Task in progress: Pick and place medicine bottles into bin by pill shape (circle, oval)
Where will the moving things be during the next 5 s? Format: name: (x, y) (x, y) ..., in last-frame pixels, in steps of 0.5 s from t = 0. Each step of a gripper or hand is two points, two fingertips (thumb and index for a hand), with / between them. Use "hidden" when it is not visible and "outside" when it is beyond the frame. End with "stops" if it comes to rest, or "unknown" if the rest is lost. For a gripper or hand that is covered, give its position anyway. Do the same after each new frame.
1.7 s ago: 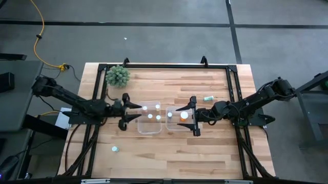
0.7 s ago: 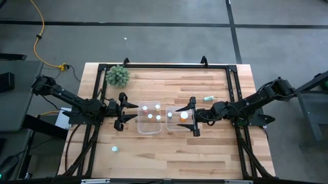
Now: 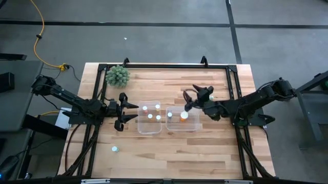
robot's right gripper: (184, 91)/(192, 85) (202, 89)/(211, 86) (210, 98)/(215, 90) (213, 102)/(216, 93) (214, 102)/(214, 94) (214, 101)/(215, 96) (214, 101)/(215, 97) (214, 101)/(214, 97) (214, 100)/(214, 94) (214, 101)/(212, 94) (213, 101)/(212, 97)

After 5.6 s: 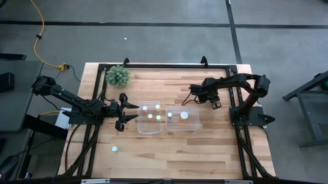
teal medicine bottle with white cap: hidden hidden (179, 103) (163, 114) (155, 120) (150, 123) (148, 123) stops
robot's right gripper: (216, 99)/(215, 95) (207, 95)/(207, 92) (178, 104)/(178, 100) (159, 117)/(159, 113) (152, 123)/(151, 119) (153, 125)/(152, 121) (153, 125)/(153, 121) (152, 127)/(151, 120) (158, 124)/(157, 116) (175, 112)/(176, 104) (174, 112)/(175, 104)

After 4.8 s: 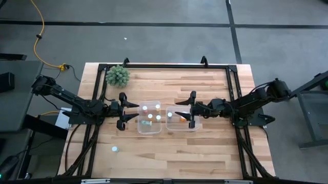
teal medicine bottle with white cap: (115, 149) (115, 149) (115, 149) hidden hidden hidden hidden hidden (127, 142) (146, 130) (144, 128)
robot's left gripper: (139, 106)/(139, 114) (140, 112)/(138, 120) (133, 139)/(130, 147) (120, 146)/(117, 154) (119, 147)/(116, 154) (116, 145)/(113, 152) (115, 147)/(113, 152) (116, 147)/(114, 151) (125, 139)/(124, 144) (144, 128)/(143, 132) (146, 120)/(145, 124)

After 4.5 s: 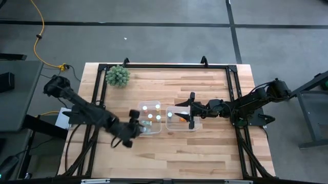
robot's left gripper: (144, 128)/(143, 132) (146, 120)/(145, 124) (143, 120)/(143, 125) (143, 111)/(142, 118) (130, 95)/(130, 102) (126, 97)/(126, 99) (129, 102)/(129, 102) stops
robot's right gripper: (174, 113)/(175, 106) (174, 113)/(175, 106) (174, 113)/(175, 106) (174, 113)/(175, 106) (174, 113)/(175, 106) (174, 111)/(175, 104) (182, 112)/(182, 107) (199, 106)/(199, 106) (205, 105)/(205, 105) stops

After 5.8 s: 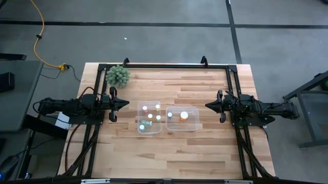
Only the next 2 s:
human hand: outside outside (0, 165)/(2, 159) (0, 163)/(8, 158) (0, 164)/(10, 158)

